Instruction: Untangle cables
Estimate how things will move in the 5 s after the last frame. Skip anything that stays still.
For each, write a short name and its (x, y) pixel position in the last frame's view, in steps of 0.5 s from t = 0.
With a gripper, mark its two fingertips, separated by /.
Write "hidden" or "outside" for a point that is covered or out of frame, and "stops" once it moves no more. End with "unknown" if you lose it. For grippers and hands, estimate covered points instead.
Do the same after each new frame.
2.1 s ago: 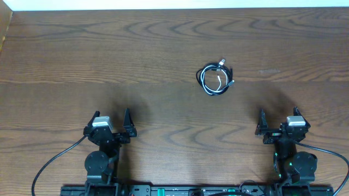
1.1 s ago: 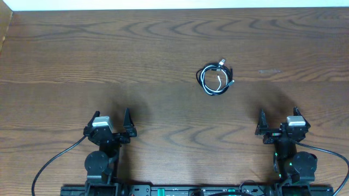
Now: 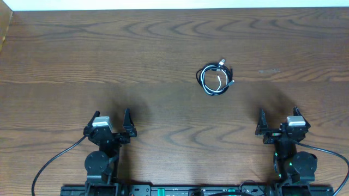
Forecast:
robot's left gripper: (99, 112)/(127, 110) (99, 112)/(127, 110) (99, 112)/(127, 110) (99, 113)/(127, 110) (101, 113)/(129, 111) (91, 114)/(124, 114) (102, 92)/(134, 97) (112, 94)/(142, 100) (116, 101)/(145, 106) (119, 84)/(146, 86) (167, 69)/(188, 75)
robot's right gripper: (261, 109)/(292, 108) (261, 109)/(292, 108) (261, 109)/(292, 108) (261, 109)/(292, 108) (261, 109)/(292, 108) (264, 109)/(296, 107) (280, 114)/(320, 109) (261, 65)/(295, 53) (250, 61)/(278, 53) (263, 57)/(276, 54) (261, 53)/(291, 49)

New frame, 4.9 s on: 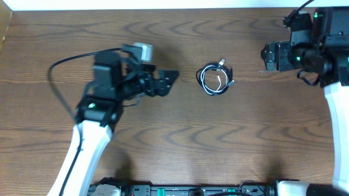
black cable: (215, 78) (215, 78) (215, 78) (215, 78) (215, 78) (215, 78) (215, 79) (214, 82) (211, 87) stops
white cable: (216, 78) (216, 78) (216, 78) (216, 78) (216, 78) (216, 78) (216, 79) (215, 81) (211, 87) (210, 90) (210, 90)
robot's left gripper: (157, 67)/(179, 73) (183, 75)/(207, 84) (180, 76)/(205, 83) (187, 81)/(209, 87) (192, 79)/(213, 85) (198, 84)/(206, 85) (196, 85)/(207, 87) (198, 82)/(199, 82) (185, 59)/(187, 59) (186, 75)/(198, 76) (191, 87)/(201, 89)
robot's right gripper: (262, 53)/(291, 49) (274, 59)/(303, 65) (280, 58)/(307, 67) (279, 59)/(306, 68) (276, 61)/(301, 69) (275, 63)/(299, 71) (275, 64)/(299, 72) (274, 60)/(300, 69) (255, 77)/(278, 84) (233, 85)/(256, 87) (238, 84)/(262, 87)

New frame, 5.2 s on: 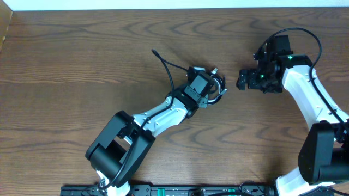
black cable: (210, 89) (210, 89) hidden (198, 69) hidden hidden (201, 82) (200, 80) hidden hidden hidden
white cable: (210, 90) (210, 90) hidden (199, 69) hidden hidden hidden (214, 70) hidden hidden hidden
robot's left gripper: (193, 91)/(201, 92) (195, 94)/(196, 94) (197, 56)/(198, 57) (196, 60)/(197, 60) (197, 60)/(199, 60) (198, 60)/(199, 60) (193, 63)/(194, 63) (174, 70)/(175, 70) (166, 79)/(167, 79) (197, 68)/(198, 68) (193, 64)/(194, 65)
robot's right gripper: (238, 84)/(263, 87) (239, 84)/(264, 87) (222, 85)/(245, 86) (202, 85)/(219, 80) (198, 75)/(216, 69) (191, 79)/(205, 74) (207, 80)/(207, 80) (243, 65)/(243, 65) (269, 68)/(271, 68) (256, 70)/(272, 74) (212, 81)/(229, 78)

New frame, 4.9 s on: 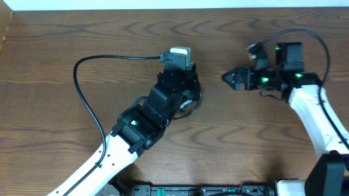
black cable: (184, 103) hidden (185, 87) (186, 88) (186, 90) (204, 75) (220, 64) (225, 64) (226, 65) (227, 66) (226, 75)
white cable: (183, 100) hidden (187, 83) (186, 84) (185, 85) (203, 73) (217, 64) (222, 66) (223, 66) (224, 66) (222, 75)
robot's left gripper: (193, 64)/(194, 64) (194, 62)/(195, 63) (191, 60)/(192, 60) (190, 60)/(191, 60) (180, 65)/(181, 65) (183, 75)/(184, 75) (192, 77)/(201, 78) (189, 64)/(212, 66) (195, 56)/(218, 57) (212, 64)/(213, 64) (205, 72)/(207, 72)
robot's right gripper: (222, 77)/(240, 75) (198, 88)/(214, 82) (195, 91)/(206, 87) (188, 93)/(197, 89) (194, 91)/(194, 91) (212, 69)/(212, 69) (231, 61)/(231, 61) (232, 62)/(232, 62) (235, 64)/(235, 64) (235, 65)/(235, 65) (246, 67)/(246, 67)

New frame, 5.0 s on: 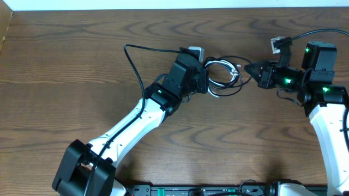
black cable: (226, 76) (230, 71) (228, 69) (222, 73) (215, 75) (201, 71) (177, 66) (182, 76) (192, 78) (195, 77) (196, 81)
white cable: (221, 76) (227, 69) (228, 66) (221, 72) (213, 72) (196, 72) (178, 69) (185, 74) (198, 77) (201, 78) (201, 80)
robot's left gripper: (206, 72)/(207, 72) (210, 66)/(211, 66) (215, 57)/(216, 57) (209, 54)/(210, 55) (188, 56)/(190, 56) (166, 55)/(167, 55) (161, 54)/(162, 54) (178, 61)/(179, 61) (192, 63)/(193, 63) (202, 69)/(203, 69) (200, 70)/(201, 71)
robot's right gripper: (246, 67)/(246, 67) (253, 69)/(253, 69) (234, 75)/(234, 75) (247, 86)/(247, 86) (255, 90)/(255, 90) (252, 87)/(267, 94) (235, 81)/(247, 76) (218, 88)/(225, 78) (203, 87)/(215, 78) (202, 82)/(220, 76) (198, 78)/(213, 70)

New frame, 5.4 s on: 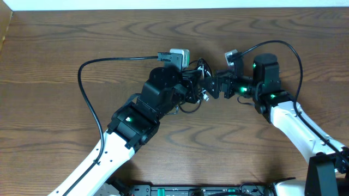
black cable: (196, 85) (215, 84) (221, 79) (197, 87) (204, 89) (209, 90) (210, 90) (209, 88) (212, 86) (217, 85) (223, 85)
white cable: (202, 82) (216, 97) (247, 89) (247, 102) (240, 100) (240, 100) (239, 98) (228, 94) (222, 90) (225, 89) (227, 88)
robot's left gripper: (199, 71)/(200, 71) (200, 70)/(201, 70) (173, 66)/(174, 66) (114, 63)/(115, 62) (123, 64)/(124, 63) (133, 65)/(135, 65) (134, 65)/(135, 65) (140, 68)/(148, 67) (175, 69)/(187, 69) (204, 81)/(217, 83) (212, 82)/(222, 85)
robot's right gripper: (202, 83)/(217, 77) (228, 88)/(252, 92) (255, 93)/(280, 103) (270, 95)/(294, 108) (250, 91)/(273, 97) (226, 104)/(244, 100) (238, 112)/(238, 112) (227, 94)/(227, 94) (228, 79)/(228, 79) stops

